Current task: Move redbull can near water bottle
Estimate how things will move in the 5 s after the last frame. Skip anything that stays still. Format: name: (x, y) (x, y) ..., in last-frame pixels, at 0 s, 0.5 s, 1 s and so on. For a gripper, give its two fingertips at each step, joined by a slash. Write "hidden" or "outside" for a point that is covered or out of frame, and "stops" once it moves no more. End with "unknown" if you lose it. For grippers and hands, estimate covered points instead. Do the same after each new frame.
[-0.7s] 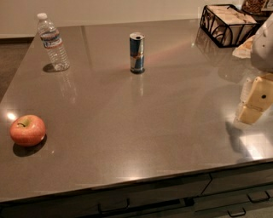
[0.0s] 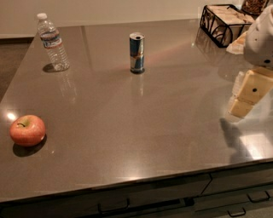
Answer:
blue and silver Red Bull can: (137, 53) (137, 53) (137, 53) (137, 53) (137, 53) (137, 53) (137, 53) (137, 53) (134, 50) (123, 47) (104, 42)
robot gripper: (231, 119)/(229, 50) (198, 103)/(208, 43) (164, 86)/(188, 35) (144, 76)/(170, 31) (132, 66)/(160, 27) (125, 58)/(154, 24) (122, 53)/(151, 23) (126, 50)/(143, 34) (124, 45)/(136, 36) (114, 39)/(124, 32) (93, 33)/(103, 26)

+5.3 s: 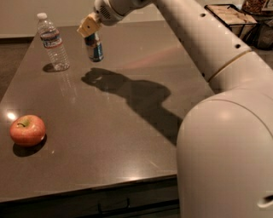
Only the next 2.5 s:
blue and silver Red Bull can: (93, 42) (78, 46) (71, 49) (72, 51) (74, 53) (75, 54)
robot gripper: (80, 34)/(91, 26) (65, 37)/(76, 30) (57, 41)/(68, 33) (59, 44)/(70, 36) (61, 47)/(72, 39) (63, 49)/(73, 41)

